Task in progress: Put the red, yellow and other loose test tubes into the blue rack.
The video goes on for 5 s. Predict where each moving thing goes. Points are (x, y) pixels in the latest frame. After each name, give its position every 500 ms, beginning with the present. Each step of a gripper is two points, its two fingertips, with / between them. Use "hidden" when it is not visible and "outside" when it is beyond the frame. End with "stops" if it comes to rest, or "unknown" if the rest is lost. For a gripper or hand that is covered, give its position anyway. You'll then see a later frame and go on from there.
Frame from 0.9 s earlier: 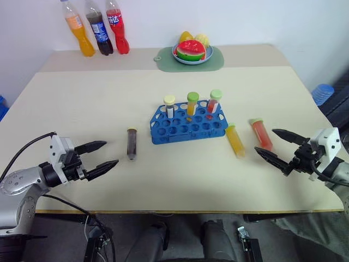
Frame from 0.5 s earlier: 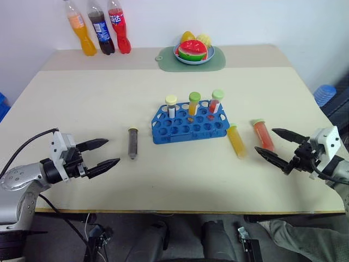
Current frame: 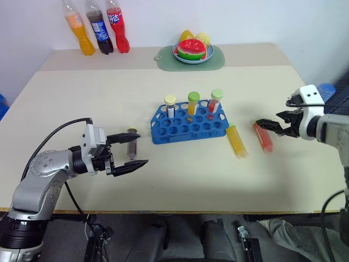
red test tube with green cap: (263, 136) (266, 131) (269, 126) (222, 111) (210, 108) (212, 115) (214, 117) (214, 117) (213, 119) (211, 120) (205, 119)
yellow test tube with green cap: (236, 141) (235, 140) (234, 140) (231, 140) (231, 140) (231, 139) (233, 139) (232, 139) (239, 152) (248, 168) (203, 144)
dark test tube with cream cap: (132, 144) (131, 144) (130, 144) (128, 144) (127, 144) (126, 144) (127, 144) (127, 144) (128, 144) (130, 143) (124, 145)
left gripper: (141, 136)/(148, 161) (142, 141)/(151, 166) (143, 147)/(154, 171) (144, 136)/(155, 159) (142, 134)/(154, 156) (140, 133)/(153, 155) (146, 135)/(158, 157) (153, 144)/(161, 169) (155, 144)/(162, 170) (154, 141)/(162, 166) (150, 140)/(159, 165)
right gripper: (275, 114)/(255, 122) (269, 116)/(257, 123) (262, 118)/(258, 123) (223, 101)/(213, 108) (212, 99)/(203, 105) (214, 97)/(199, 112) (243, 114)/(225, 124) (230, 129)/(222, 134) (232, 143)/(227, 151) (241, 157)/(237, 169) (203, 135)/(196, 146)

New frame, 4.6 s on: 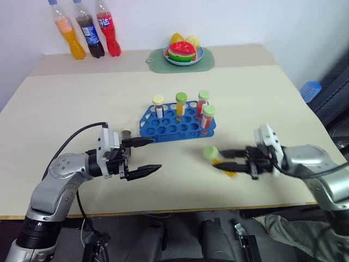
yellow test tube with green cap: (220, 162) (199, 139) (178, 117) (176, 115) (179, 119) (183, 122) stops
dark test tube with cream cap: (126, 145) (124, 146) (122, 147) (121, 147) (122, 146) (124, 145) (123, 146) (124, 112) (151, 110) (161, 114) (162, 118)
left gripper: (155, 140)/(162, 165) (148, 140)/(158, 164) (141, 140)/(154, 163) (135, 138)/(143, 155) (127, 132)/(128, 140) (125, 131)/(122, 134) (127, 136)/(127, 143) (130, 112)/(131, 114) (152, 107)/(157, 112) (162, 111)/(166, 117) (163, 115)/(167, 122)
right gripper: (218, 152)/(212, 165) (199, 130)/(192, 141) (181, 109)/(171, 116) (187, 115)/(178, 128) (202, 134)/(198, 156) (209, 144)/(208, 172) (205, 144)/(203, 173) (203, 140)/(198, 167) (207, 135)/(196, 157) (210, 132)/(197, 153) (210, 132)/(197, 153)

